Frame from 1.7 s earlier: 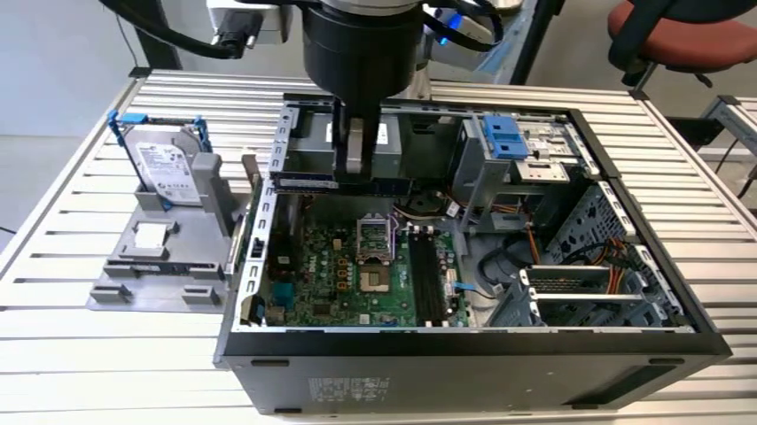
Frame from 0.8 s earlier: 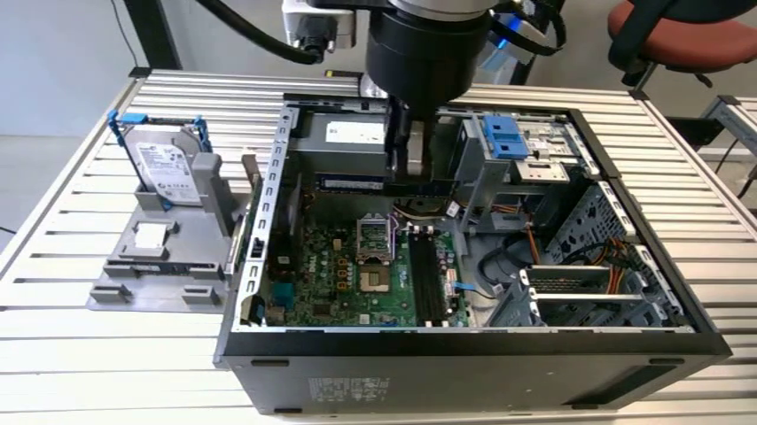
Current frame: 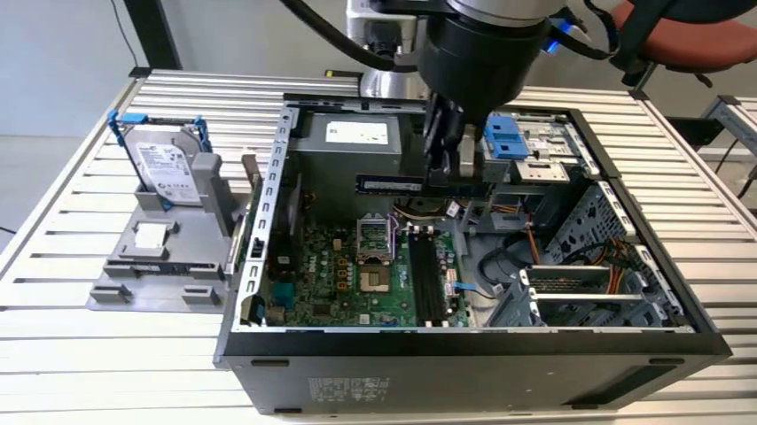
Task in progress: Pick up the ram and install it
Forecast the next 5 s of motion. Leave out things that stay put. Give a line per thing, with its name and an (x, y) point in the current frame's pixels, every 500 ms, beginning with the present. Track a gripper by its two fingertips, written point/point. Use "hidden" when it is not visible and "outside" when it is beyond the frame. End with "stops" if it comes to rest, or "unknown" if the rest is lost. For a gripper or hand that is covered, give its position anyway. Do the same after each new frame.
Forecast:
RAM stick: (426, 187) (445, 187) (463, 187) (482, 188) (488, 187) stops
gripper: (429, 190)/(429, 190) (452, 190)/(452, 190) (475, 191)/(475, 191) (492, 190)/(492, 190) stops

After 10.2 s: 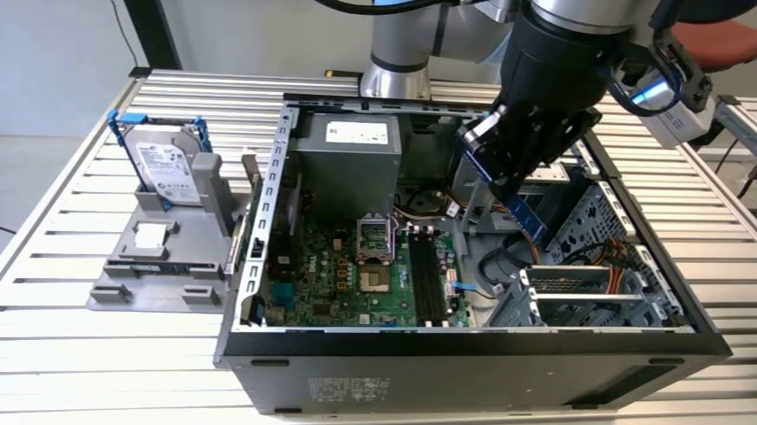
RAM stick: (503, 189) (502, 190) (502, 191) (501, 191) (498, 192) (495, 193) (492, 193) (489, 194) (485, 198) (482, 203) (478, 207)
gripper: (502, 193)/(502, 193) (503, 193)/(503, 193) (502, 194)/(502, 194) (500, 194)/(500, 194) (498, 195)/(498, 195) (497, 196)/(497, 196) (494, 197)/(494, 197) (487, 197)/(487, 197) (485, 201)/(485, 201) (482, 207)/(482, 207) (478, 207)/(478, 207)

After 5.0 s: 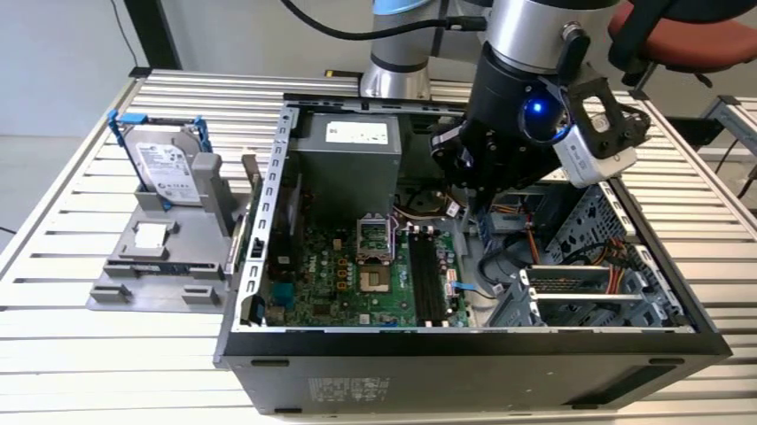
RAM stick: (478, 207) (475, 210) (475, 210) (473, 215) (470, 221) (467, 226) (463, 231) (458, 236) (454, 241) (451, 247) (449, 253)
gripper: (478, 207)/(478, 207) (475, 210)/(475, 210) (475, 210)/(475, 210) (473, 213)/(473, 213) (470, 219)/(470, 219) (468, 224)/(468, 224) (463, 228)/(463, 228) (457, 234)/(457, 234) (454, 239)/(454, 239) (452, 244)/(452, 244) (452, 254)/(452, 254)

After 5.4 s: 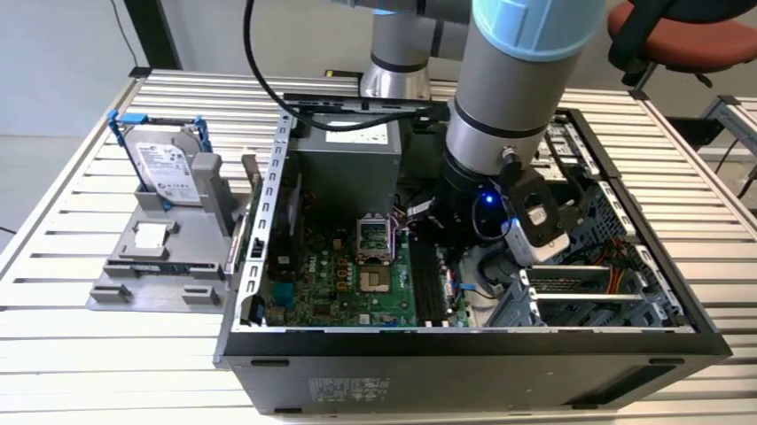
RAM stick: (448, 257) (447, 263) (445, 267) (443, 270) stops
gripper: (451, 259)/(451, 259) (450, 263)/(450, 263) (447, 267)/(447, 267) (444, 270)/(444, 270) stops

